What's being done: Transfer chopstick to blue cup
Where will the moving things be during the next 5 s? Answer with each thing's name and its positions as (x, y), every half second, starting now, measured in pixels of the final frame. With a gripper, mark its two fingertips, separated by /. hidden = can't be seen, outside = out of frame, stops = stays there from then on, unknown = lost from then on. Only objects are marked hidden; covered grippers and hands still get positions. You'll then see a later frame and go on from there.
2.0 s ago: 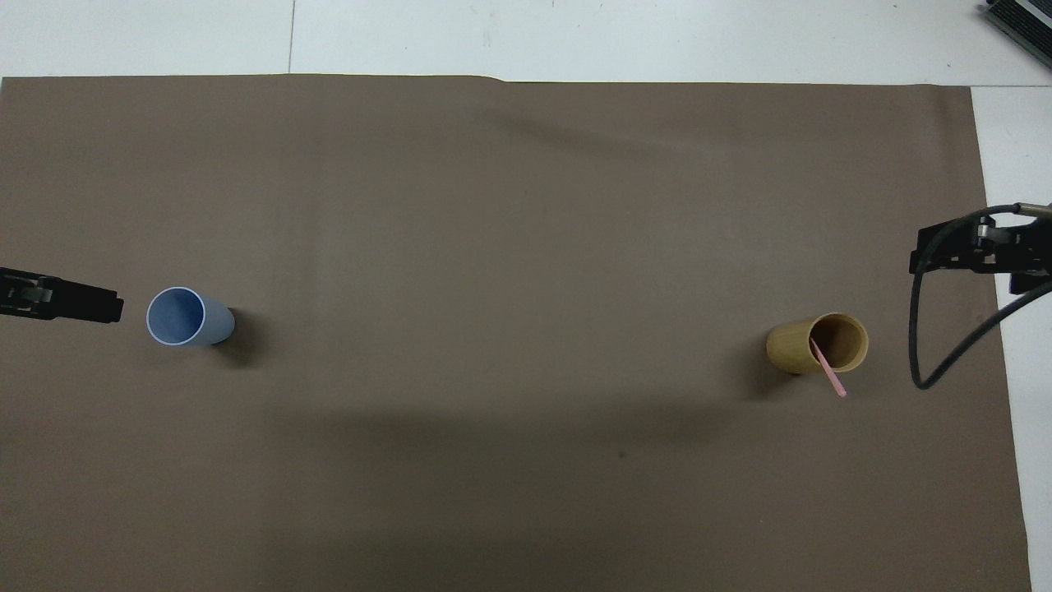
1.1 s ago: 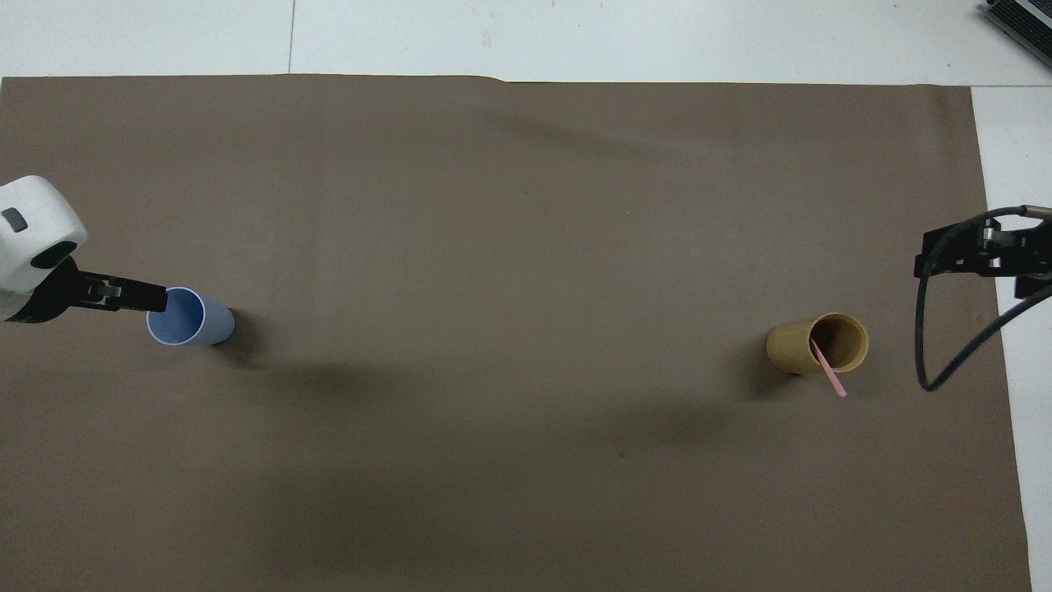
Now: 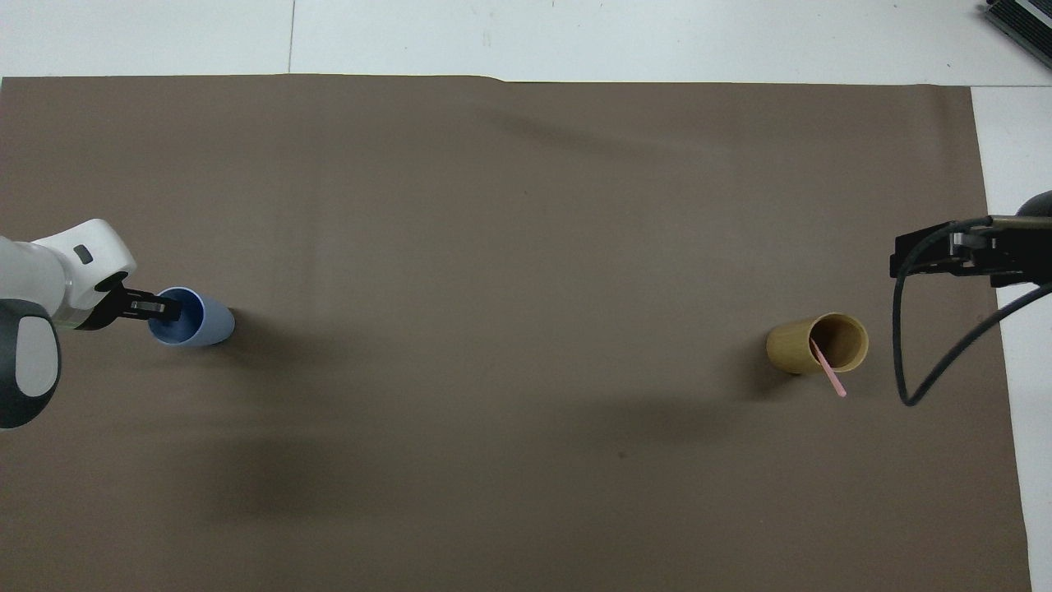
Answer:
blue cup: (189, 317) (191, 311) (210, 306) (342, 319) (434, 330) stops
pink chopstick: (827, 367) (827, 367) (827, 367) (827, 367) (827, 367) (827, 367) (827, 367) (827, 367) (814, 356) (828, 345) (841, 343)
tan bamboo cup: (817, 344) (817, 344) (817, 344) (817, 344) (817, 344) (817, 344) (817, 344) (817, 344) (792, 333) stops
robot's left gripper: (173, 308)/(135, 303) (157, 305)/(152, 304) (175, 298)/(171, 298) (315, 315)/(311, 315) (406, 330)/(402, 330) (409, 328)/(406, 328) (428, 327)/(389, 330) (417, 315)/(344, 318) (267, 282)/(181, 281) (142, 297)/(45, 291) (134, 299)/(36, 289)
robot's right gripper: (992, 274)/(897, 266) (989, 275)/(894, 267) (989, 277)/(894, 269) (984, 292)/(890, 284) (954, 322)/(866, 315) (906, 363)/(826, 357) (880, 386)/(805, 383) (854, 390)/(818, 389) (842, 393)/(834, 393) (868, 388)/(860, 388) (899, 395)/(889, 393)

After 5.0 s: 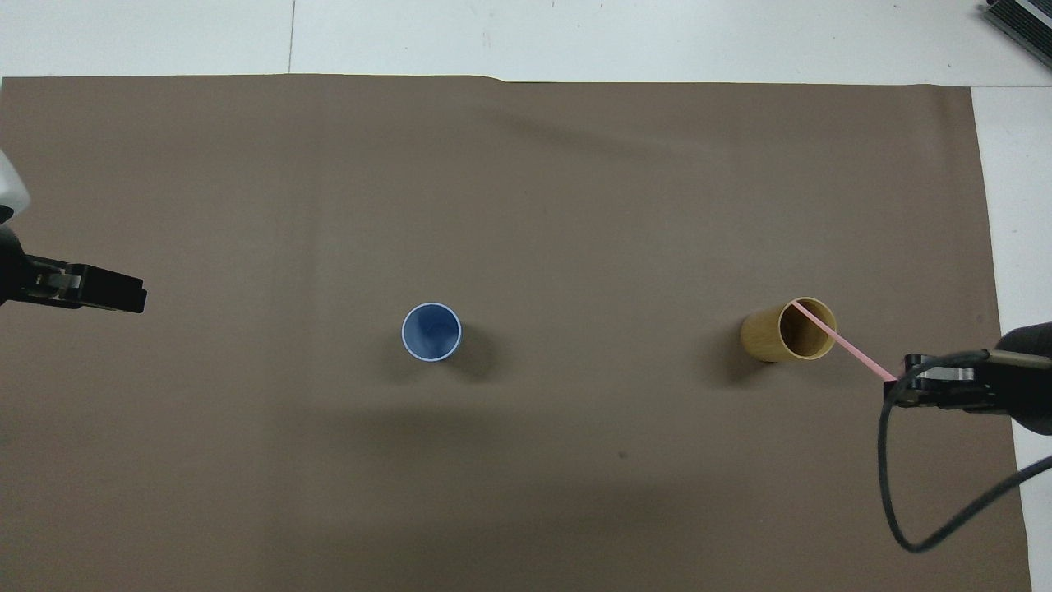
pink chopstick: (847, 344) (749, 337) (610, 341) (455, 352) hidden hidden hidden hidden hidden (450, 359) (450, 359)
robot's left gripper: (134, 299)/(37, 288) (111, 300)/(12, 292) (87, 302)/outside (77, 304)/outside (72, 312)/outside (84, 315)/outside (90, 316)/outside (87, 304)/outside (88, 304)/outside (87, 309)/outside (91, 307)/outside
robot's right gripper: (899, 395)/(889, 393) (794, 389)/(785, 384) (580, 375)/(574, 367) (466, 365)/(461, 356) (409, 359)/(406, 350) (414, 353)/(411, 344) (417, 352)/(414, 343) (423, 348)/(420, 340) (428, 362)/(416, 326) (452, 371)/(422, 299) (536, 338)/(493, 273)

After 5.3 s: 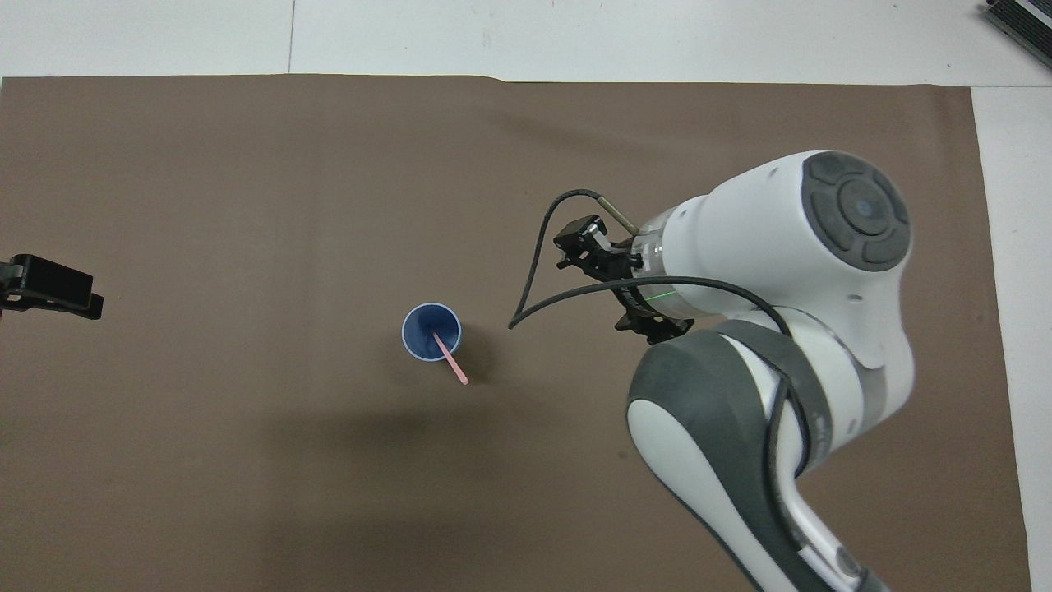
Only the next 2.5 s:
robot's right gripper: (619, 319)/(566, 263) (796, 317)/(719, 288) (992, 305)/(890, 292) (1023, 291)/(917, 276) (1012, 284)/(908, 269) (997, 290)/(897, 274)

